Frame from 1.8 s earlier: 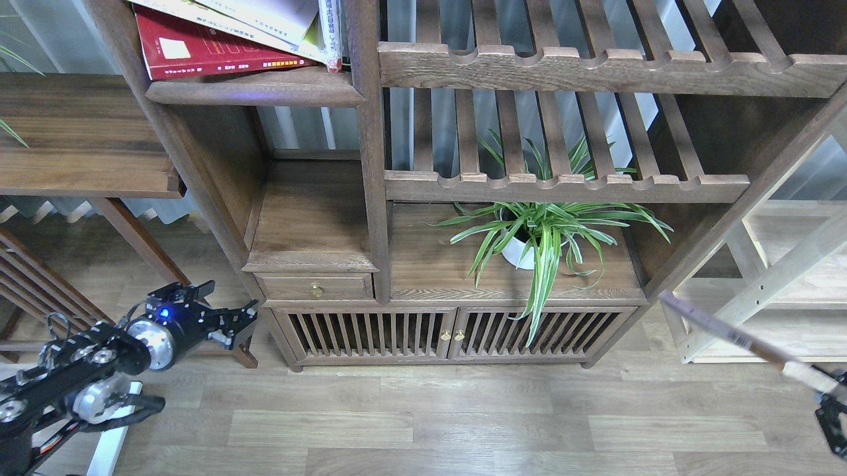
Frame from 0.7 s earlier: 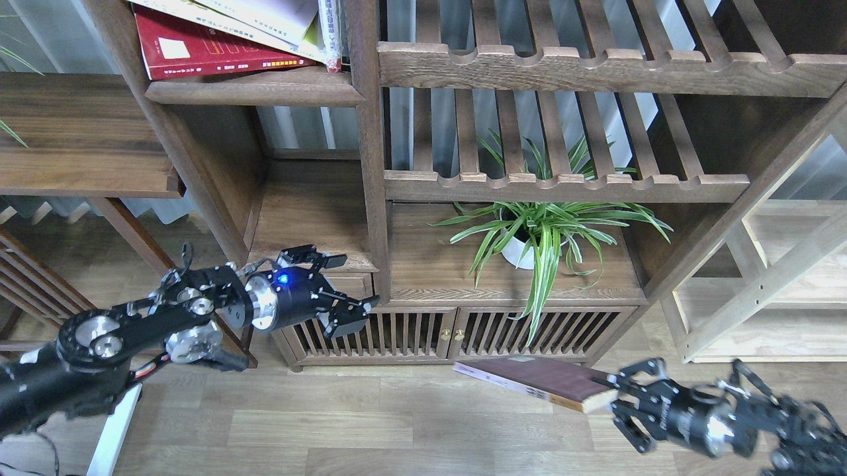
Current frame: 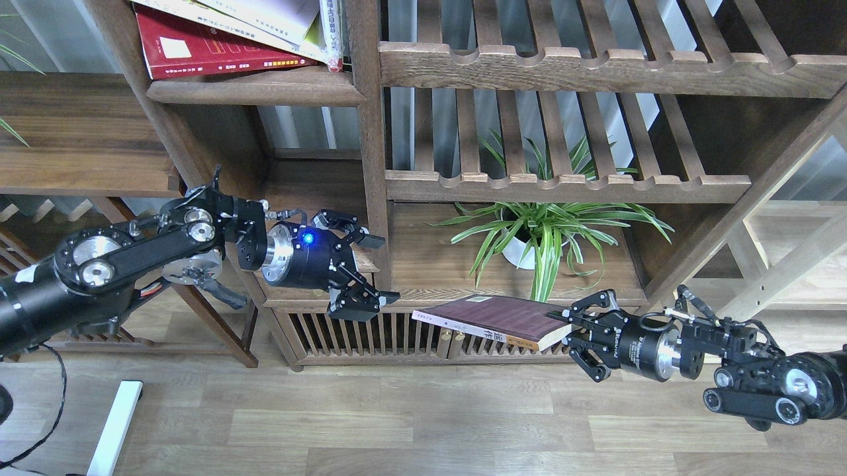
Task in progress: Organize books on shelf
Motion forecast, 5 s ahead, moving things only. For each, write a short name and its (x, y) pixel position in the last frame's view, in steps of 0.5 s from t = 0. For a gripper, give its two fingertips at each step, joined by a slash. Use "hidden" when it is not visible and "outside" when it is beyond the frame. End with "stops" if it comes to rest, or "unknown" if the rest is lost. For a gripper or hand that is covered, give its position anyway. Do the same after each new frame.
maroon book: (495, 320) (474, 293) (456, 274) (447, 269) (441, 281) (441, 283) (449, 276) (465, 274) (460, 233) (415, 137) (320, 39)
robot's left gripper: (406, 256)/(369, 282) (429, 271)/(388, 289) (446, 278)/(403, 291) (463, 285)/(420, 293) (456, 296)/(448, 296) (450, 295)/(450, 295) (458, 288)/(458, 288) (475, 279)/(475, 279) (447, 222)/(447, 222) (389, 118)/(389, 118) outside
robot's right gripper: (552, 299)/(552, 299) (531, 262)/(531, 262) (512, 253)/(512, 253) (499, 243)/(499, 243) (496, 245)/(496, 245) (497, 244)/(498, 244) (505, 217)/(528, 221) (571, 235)/(600, 244) (658, 278)/(691, 290) (692, 315)/(728, 331) (692, 322)/(728, 338)

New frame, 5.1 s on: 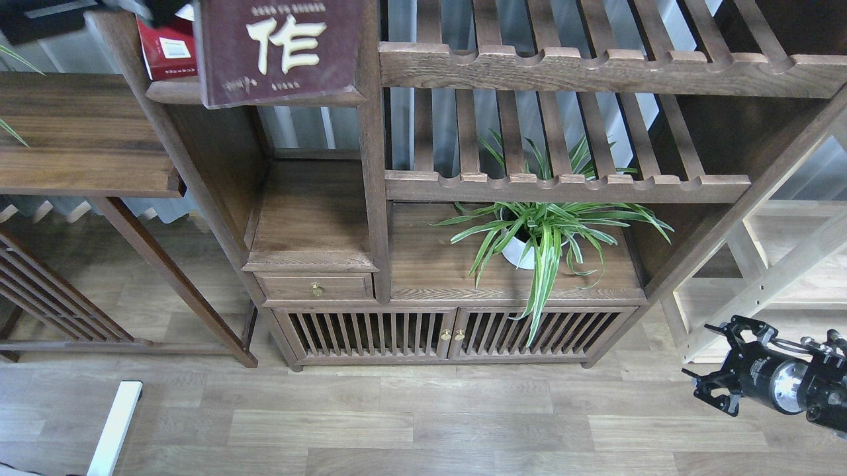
maroon book: (283, 13) (186, 0) (119, 0) (169, 0) (218, 0) (238, 0) hidden hidden (259, 0) (278, 0) (287, 0)
robot's right gripper: (690, 322)/(726, 339) (686, 327)/(721, 344) (678, 328)/(712, 344) (682, 328)/(717, 345) (686, 331)/(721, 348) (687, 335)/(723, 352) (686, 338)/(721, 355) (680, 342)/(716, 359) (681, 340)/(717, 357) (685, 342)/(720, 360) (687, 346)/(723, 363)

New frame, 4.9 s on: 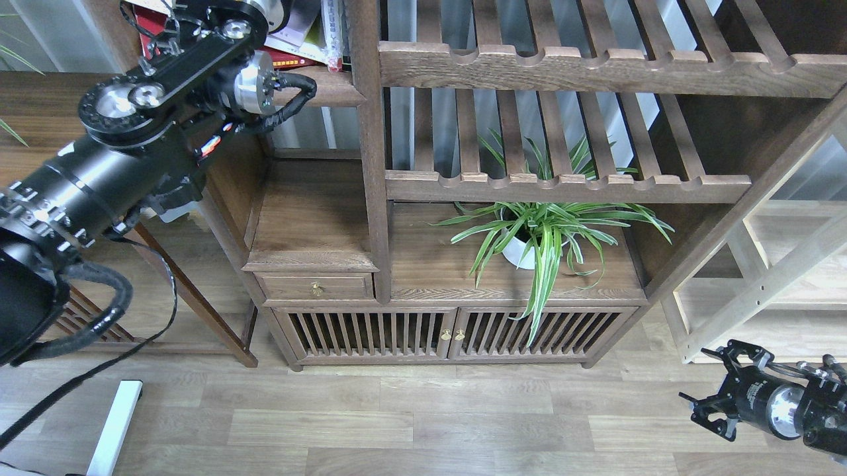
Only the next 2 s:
maroon book: (288, 0) (277, 0) (271, 0) stops
robot's left gripper: outside outside outside outside (228, 135)/(232, 192)
robot's right gripper: (687, 346)/(722, 363) (688, 346)/(723, 364) (688, 349)/(724, 367) (685, 350)/(721, 367) (690, 360)/(730, 380)

